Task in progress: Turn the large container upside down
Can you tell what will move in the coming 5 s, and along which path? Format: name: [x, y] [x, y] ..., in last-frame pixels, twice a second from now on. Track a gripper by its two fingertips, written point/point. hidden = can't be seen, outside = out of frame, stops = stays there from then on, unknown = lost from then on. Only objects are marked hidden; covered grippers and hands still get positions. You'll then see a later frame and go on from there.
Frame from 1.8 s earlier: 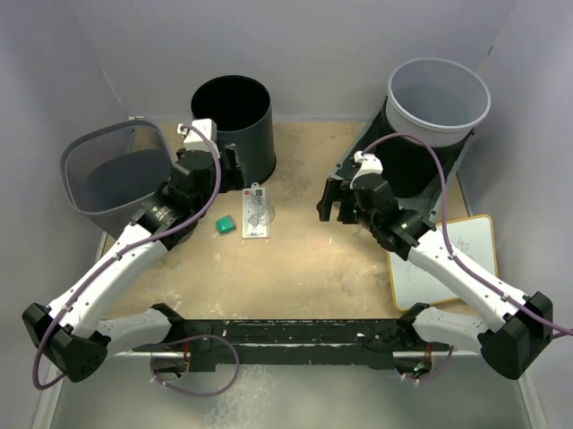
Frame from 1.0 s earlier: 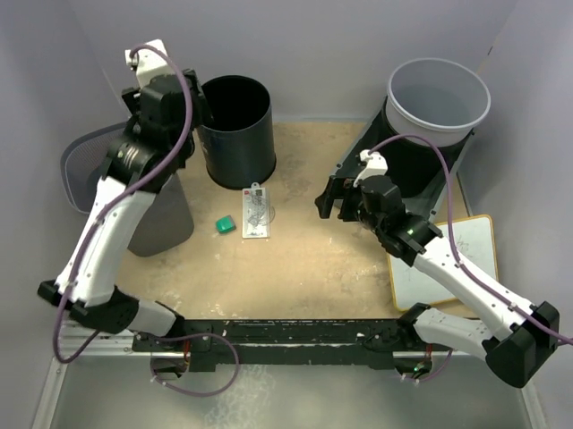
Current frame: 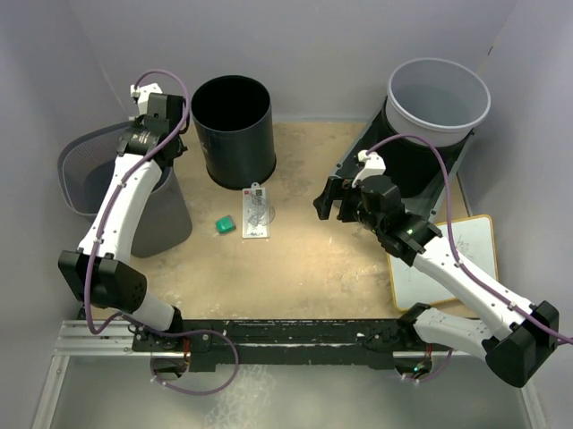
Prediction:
large gray mesh wastebasket: [126, 188] [126, 189] [157, 160] [210, 201] [264, 225] [294, 244] [298, 252] [292, 248] [283, 248] stops
robot's left gripper: [164, 151]/[167, 150] [164, 154]/[165, 154] [174, 131]/[176, 131] [215, 175]/[216, 175] [256, 187]/[256, 186] [267, 208]/[267, 208] [258, 223]/[260, 222] [234, 218]/[256, 214] [218, 218]/[241, 214] [229, 212]/[231, 212] [234, 210]/[237, 210]
robot's right gripper: [316, 201]/[346, 199] [316, 201]/[346, 199] [330, 198]/[362, 200] [365, 188]/[401, 196] [376, 183]/[414, 191] [361, 202]/[397, 206] [353, 223]/[387, 226] [346, 242]/[370, 249] [344, 243]/[358, 249] [344, 240]/[349, 242] [333, 222]/[337, 222]

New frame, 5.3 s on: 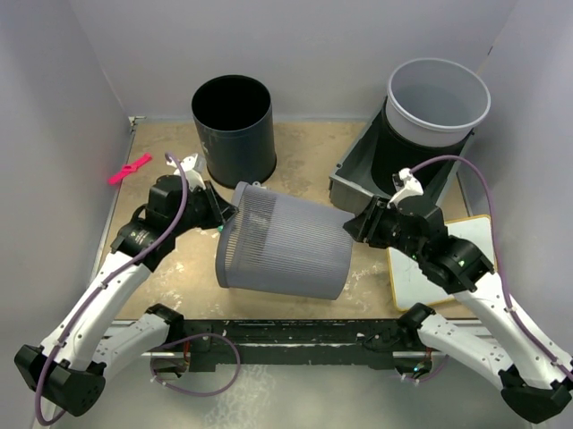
large gray mesh wastebasket: [284, 243] [283, 243] [280, 238] [279, 230] [307, 242] [313, 266] [313, 266] [299, 265] [259, 257] [256, 253] [243, 254]
flat packaged ruler set: [256, 212] [256, 212] hidden hidden hidden [270, 224] [270, 224] [270, 224] hidden hidden hidden
robot's left gripper: [234, 211]/[236, 211] [234, 210]/[237, 210] [234, 208]/[237, 208] [230, 199]/[233, 198] [247, 244]/[248, 244] [245, 240]/[248, 240] [235, 207]/[242, 206] [222, 169]/[231, 168] [200, 129]/[212, 126] [210, 123]/[222, 121] [221, 122]/[233, 121]
robot's right gripper: [346, 224]/[358, 226] [336, 241]/[355, 247] [329, 239]/[343, 243] [324, 221]/[338, 222] [307, 203]/[315, 197] [301, 213]/[310, 209] [348, 225]/[372, 213] [332, 265]/[347, 254] [287, 229]/[297, 223] [323, 243]/[346, 235] [291, 267]/[309, 262]

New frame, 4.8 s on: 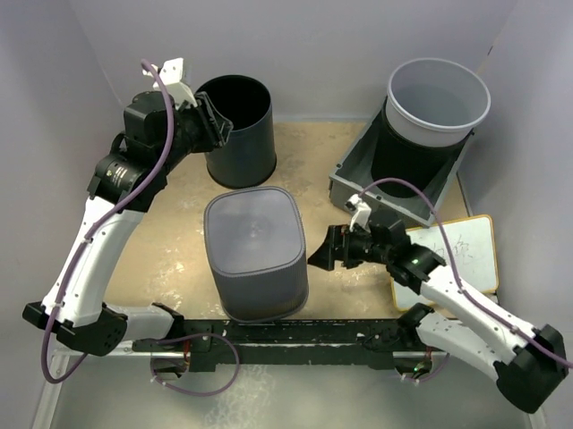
large gray mesh wastebasket: [256, 253] [216, 255] [216, 255] [173, 246] [129, 237] [111, 234] stops
dark blue round bin: [235, 131] [235, 131] [235, 131] [235, 131] [235, 131] [235, 131] [235, 131] [235, 134] [248, 142] [273, 144] [258, 146]
robot's left gripper: [219, 124]/[231, 123] [219, 116]/[231, 114] [223, 119]/[235, 118] [224, 122]/[237, 121] [222, 127]/[235, 126] [224, 124]/[237, 123] [249, 116]/[270, 117] [266, 121]/[268, 121] [282, 120]/[283, 120] [260, 99]/[261, 99] [225, 105]/[226, 105]
robot's right gripper: [308, 260]/[329, 256] [268, 252]/[284, 247] [272, 279]/[288, 267] [219, 268]/[234, 256] [184, 281]/[201, 267] [242, 254]/[263, 246] [293, 240]/[320, 232] [308, 241]/[337, 234] [310, 239]/[340, 232] stops

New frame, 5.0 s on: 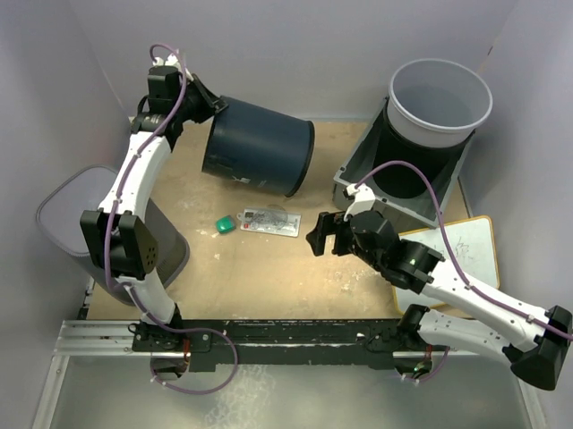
dark blue round bin: [258, 146] [251, 157] [252, 178] [252, 181] [256, 171] [255, 163] [247, 158] [248, 149] [246, 147] stops
robot's left gripper: [225, 105]/[226, 105] [204, 128]/[210, 126] [201, 144]/[211, 142] [202, 147]/[212, 144] [202, 146]/[212, 144] [187, 115]/[199, 112] [181, 119]/[193, 116] [176, 117]/[188, 113] [174, 116]/[187, 112] [245, 120]/[260, 122] [290, 168]/[304, 174]
robot's right gripper: [308, 235]/[339, 229] [291, 189]/[320, 188] [278, 168]/[304, 169] [290, 164]/[296, 165] [289, 159]/[289, 159] [290, 121]/[290, 121] [227, 141]/[227, 141] [212, 139]/[213, 139] [212, 146]/[236, 124] [301, 142]/[333, 135] [358, 173]/[394, 174]

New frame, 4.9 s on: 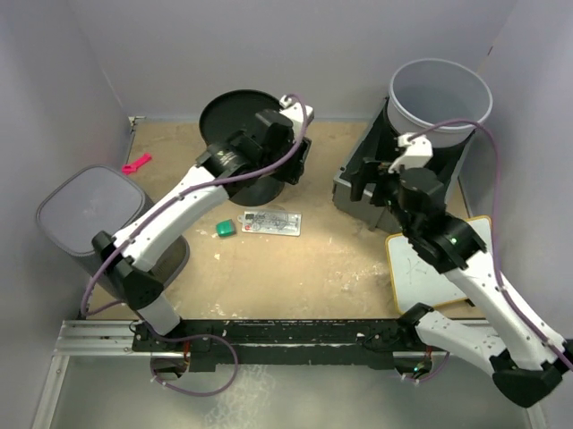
dark blue round bin: [245, 147] [223, 134] [199, 122] [189, 118] stops
light gray round bucket: [438, 106] [438, 106] [438, 106] [446, 112] [460, 107] [448, 115] [432, 128] [435, 127] [439, 122] [439, 127] [438, 130]
black round bucket: [419, 148] [419, 148] [419, 148] [422, 150] [423, 136] [416, 142] [409, 157] stops
robot's left gripper: [288, 164]/[302, 171] [278, 162]/[291, 165] [219, 142]/[231, 139] [232, 146]/[246, 144] [261, 152]/[274, 152] [334, 139]/[345, 136] [367, 150]/[374, 146] [381, 152]/[386, 148] [385, 153]/[386, 152] [383, 158]/[386, 156] [377, 161]/[384, 156]
robot's right gripper: [353, 174]/[388, 174] [367, 133]/[408, 131] [397, 94]/[437, 95] [399, 107]/[401, 107] [418, 94]/[419, 93] [393, 111]/[395, 111] [387, 119]/[389, 118] [387, 119]/[388, 119] [387, 120]/[388, 119] [388, 125]/[390, 124] [387, 127]/[388, 127]

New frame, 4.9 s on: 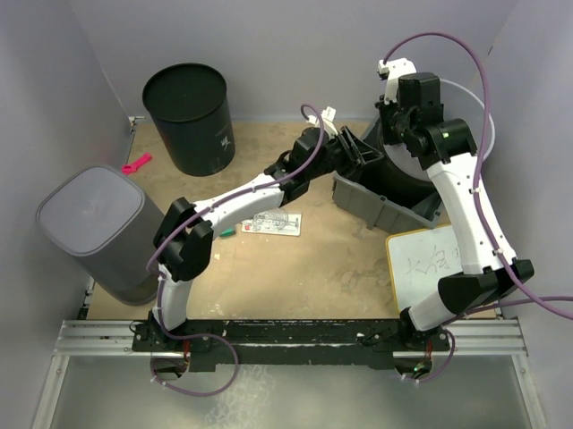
robot's left gripper: [376, 161]/[383, 156] [384, 163]/[389, 159] [389, 164]/[391, 161] [391, 163]/[393, 160] [391, 164]/[393, 161] [387, 171]/[388, 169] [368, 156]/[370, 153] [369, 148]/[370, 145] [370, 136]/[371, 134] [337, 139]/[345, 130] [362, 164]/[372, 158]
robot's right gripper: [387, 127]/[388, 127] [384, 128]/[386, 128] [385, 128]/[386, 127] [389, 128]/[391, 127] [389, 128]/[391, 127] [385, 140]/[386, 139] [383, 150]/[384, 149] [387, 157]/[388, 155] [388, 164]/[389, 163] [389, 158]/[390, 157] [386, 145]/[388, 145]

